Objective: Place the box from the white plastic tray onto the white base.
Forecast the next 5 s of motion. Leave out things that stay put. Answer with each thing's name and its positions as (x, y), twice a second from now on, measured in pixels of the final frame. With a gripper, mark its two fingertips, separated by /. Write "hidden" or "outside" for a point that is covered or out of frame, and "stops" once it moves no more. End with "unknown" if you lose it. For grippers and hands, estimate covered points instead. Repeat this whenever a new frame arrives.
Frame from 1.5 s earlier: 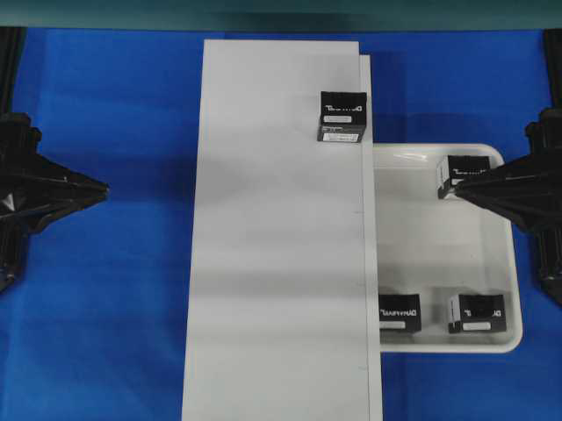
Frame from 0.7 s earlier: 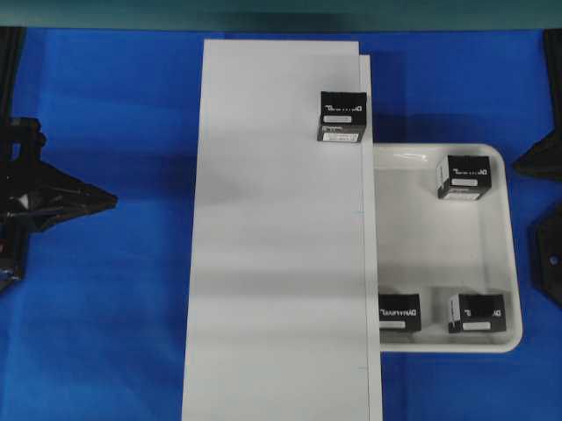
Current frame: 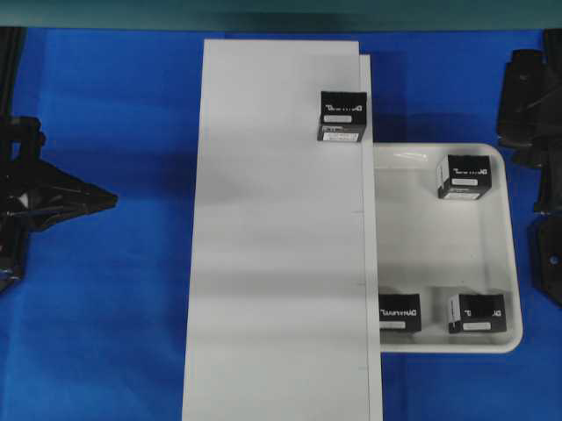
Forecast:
black box with white labels: (464, 177) (464, 177) (464, 177) (463, 178) (462, 182) (467, 181) (494, 167) (505, 155) (490, 148) (411, 163) (358, 177)
robot's right gripper: (513, 170)/(513, 162) (487, 207)/(488, 144) (472, 206)/(474, 146) (461, 204)/(462, 147) (463, 209)/(466, 154) (463, 211)/(464, 178) (481, 199)/(486, 164) (538, 173)/(546, 131) (511, 176)/(515, 130) (408, 192)/(408, 147) (355, 207)/(353, 166)

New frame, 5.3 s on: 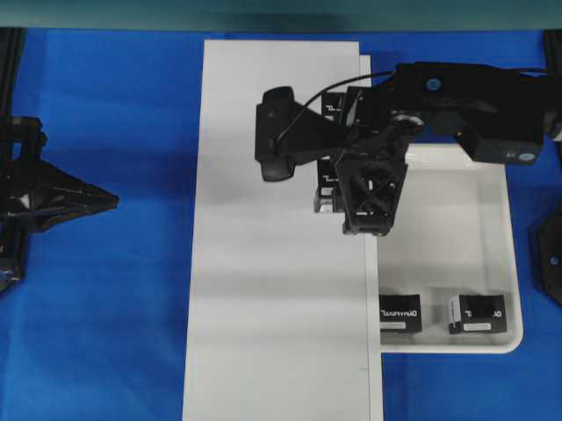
robot's left gripper: (94, 187)/(94, 187) (94, 187)/(94, 187) (95, 188)/(95, 188) (95, 192)/(95, 192) (98, 195)/(98, 195) (98, 198)/(98, 198) (99, 198)/(99, 198) (100, 201)/(100, 201) (97, 200)/(97, 200) (96, 197)/(96, 197) (78, 193)/(78, 193)
robot's right gripper: (341, 212)/(339, 172) (341, 208)/(340, 170) (343, 210)/(342, 173) (342, 211)/(341, 174) (343, 212)/(343, 175) (343, 217)/(343, 170) (336, 223)/(333, 162) (341, 206)/(343, 139) (384, 202)/(388, 127) (445, 225)/(443, 145) (492, 230)/(488, 150)

